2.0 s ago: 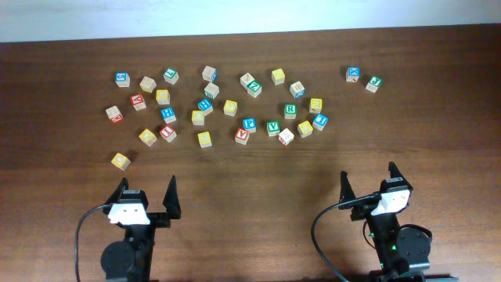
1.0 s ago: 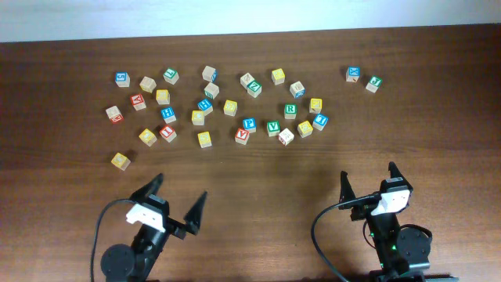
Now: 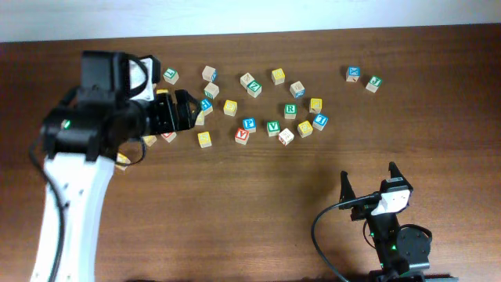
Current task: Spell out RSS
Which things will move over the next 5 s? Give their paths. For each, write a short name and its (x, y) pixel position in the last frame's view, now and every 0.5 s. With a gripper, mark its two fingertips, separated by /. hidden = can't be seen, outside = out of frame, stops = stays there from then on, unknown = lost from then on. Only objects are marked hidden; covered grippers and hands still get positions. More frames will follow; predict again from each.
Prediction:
robot's left gripper: (156, 115)/(197, 107) (146, 129)/(186, 119) (94, 149)/(132, 126) (98, 142)/(130, 114) (120, 132)/(153, 107) (89, 153)/(120, 123) stops
robot's right gripper: (344, 173)/(384, 167) (344, 173)/(384, 167) (344, 173)/(384, 167) (344, 173)/(384, 167) (344, 173)/(384, 167) (329, 190)/(356, 162) (319, 125)/(348, 118) (247, 150)/(282, 153) (245, 115)/(282, 121) (244, 120)/(281, 114) (322, 107)/(360, 115)

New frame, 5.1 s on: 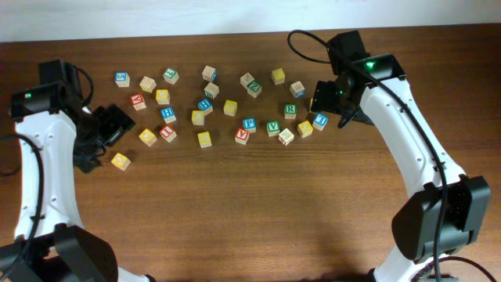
green R block: (290, 111) (290, 111) (290, 111) (290, 111) hidden (263, 128) (221, 163) hidden hidden (232, 176) (232, 176)
robot's left gripper: (100, 159)/(130, 129) (113, 157)/(145, 129) (92, 156)/(124, 128) (91, 157)/(124, 128) (91, 157)/(124, 128) (91, 157)/(124, 128) (91, 157)/(124, 128) (91, 157)/(124, 128) (91, 157)/(124, 128) (91, 157)/(124, 128) (100, 158)/(131, 129)
robot's right gripper: (322, 107)/(360, 115) (322, 107)/(360, 116) (298, 90)/(334, 99) (277, 107)/(296, 105) (284, 112)/(290, 111) (264, 123)/(268, 122) (213, 172)/(220, 171) (217, 176)/(224, 175) (217, 181)/(240, 177) (280, 89)/(320, 86) (365, 80)/(407, 87)

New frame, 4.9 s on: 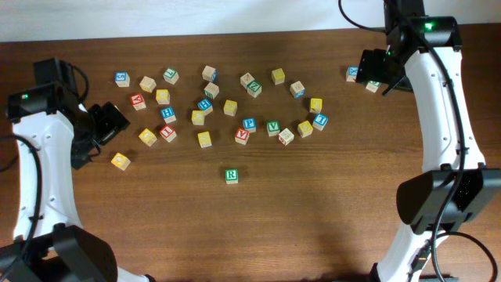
yellow S block: (204, 139) (204, 139) (205, 139) (223, 153) (241, 168) (247, 174) (246, 175) (247, 175) (246, 175) stops
robot's left gripper: (91, 156)/(124, 128) (175, 138)/(210, 128) (197, 142)/(213, 138) (202, 134)/(209, 132) (255, 173)/(262, 173) (241, 178)/(249, 178) (240, 177)/(254, 176) (243, 173)/(256, 172) (245, 175)/(252, 175) (237, 174)/(244, 174) (236, 177)/(247, 176)

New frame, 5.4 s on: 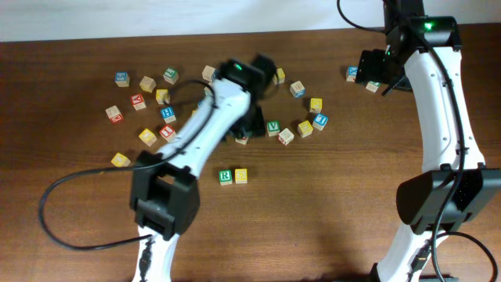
yellow S block: hidden (230, 108) (230, 108) (230, 108) (231, 104) (272, 161) (260, 176) (255, 174) stops
robot's left gripper: (230, 143)/(252, 141) (209, 97)/(233, 100) (219, 104)/(240, 109) (226, 104)/(237, 107) (229, 102)/(235, 103) (272, 155)/(278, 155) (257, 175)/(262, 174) (251, 171)/(257, 170) (249, 177)/(259, 176) (246, 172)/(258, 172) (192, 114)/(205, 110)

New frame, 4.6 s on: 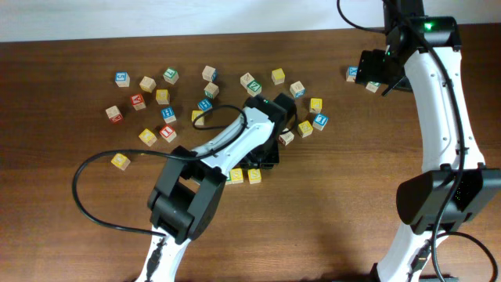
robot's left gripper: (248, 168)/(260, 168) (162, 110)/(173, 105) (149, 165)/(152, 163) (193, 184)/(193, 184) (193, 181)/(193, 181) (215, 178)/(215, 178) (220, 176)/(220, 176) (205, 178)/(205, 178) (185, 180)/(185, 180) (185, 180)/(185, 180) (205, 182)/(205, 182)
robot's right gripper: (365, 80)/(407, 87) (365, 80)/(407, 87) (365, 80)/(407, 87) (344, 98)/(357, 102) (316, 152)/(316, 152) (271, 177)/(271, 178) (260, 179)/(260, 179) (267, 193)/(270, 193) (252, 191)/(255, 191) (250, 188)/(253, 188) (273, 186)/(274, 186)

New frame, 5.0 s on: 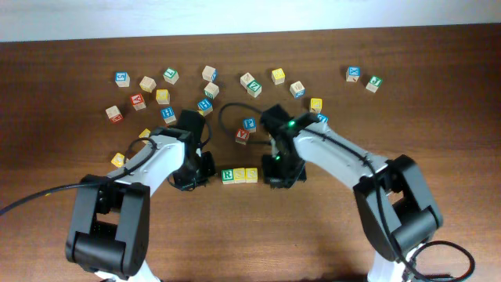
robot's left gripper: (205, 182)/(205, 182) (215, 175)/(215, 175) (218, 175)/(218, 175) (218, 178)/(218, 178) (192, 179)/(192, 179) (156, 170)/(195, 158) stops
robot's right gripper: (273, 186)/(274, 186) (263, 172)/(263, 172) (257, 175)/(257, 175) (259, 176)/(260, 176) (288, 156)/(293, 156) (348, 212)/(396, 204) (344, 200)/(391, 194) (355, 178)/(395, 174) (351, 165)/(391, 161) (349, 167)/(389, 165) (346, 172)/(387, 167)

